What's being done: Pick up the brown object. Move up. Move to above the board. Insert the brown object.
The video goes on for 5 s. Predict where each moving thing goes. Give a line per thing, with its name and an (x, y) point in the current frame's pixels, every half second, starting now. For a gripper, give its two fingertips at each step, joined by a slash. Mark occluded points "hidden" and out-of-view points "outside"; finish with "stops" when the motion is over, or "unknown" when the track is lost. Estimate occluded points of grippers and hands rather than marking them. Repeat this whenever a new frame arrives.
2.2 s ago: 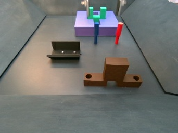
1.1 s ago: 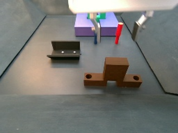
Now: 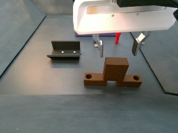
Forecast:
brown T-shaped block with two holes: (114, 73) (114, 73) (114, 73) (114, 73) (114, 73) (114, 73) (115, 73) (118, 72) (117, 71) (119, 63) (127, 30)
gripper: (101, 55)/(132, 54) (101, 55)/(132, 54) (103, 59)/(132, 58) (103, 65)/(133, 64) (103, 66)/(132, 65) (103, 70)/(131, 70) (111, 69)/(124, 69) (110, 68)/(123, 68) (108, 68)/(121, 68) (110, 65)/(123, 65) (115, 34)/(132, 34)

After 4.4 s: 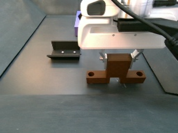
brown T-shaped block with two holes: (117, 70) (125, 37) (130, 9) (120, 1) hidden hidden hidden hidden hidden hidden hidden
gripper: (110, 66)/(122, 66) (111, 48)/(126, 48) outside outside outside outside outside outside outside outside outside

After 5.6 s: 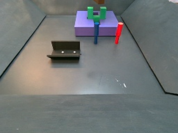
brown T-shaped block with two holes: (99, 0) (96, 1) (96, 3) (96, 5) (96, 7) (96, 9) (96, 11) (97, 12) (97, 12) (95, 12) (95, 11)
gripper: outside outside outside outside outside outside/(95, 1) (95, 0)/(95, 2) (96, 2)/(96, 4) (95, 2)/(95, 4) (94, 2)/(94, 4) (93, 1)/(93, 3)

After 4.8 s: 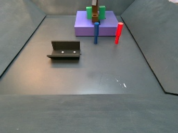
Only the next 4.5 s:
gripper: (93, 1)/(93, 3) (92, 0)/(92, 3) (92, 0)/(92, 2) (92, 1)/(92, 3) (92, 1)/(92, 3) (92, 1)/(92, 3) (93, 2)/(93, 4) (93, 4)/(93, 6) (93, 4)/(93, 7) (93, 6)/(93, 8)

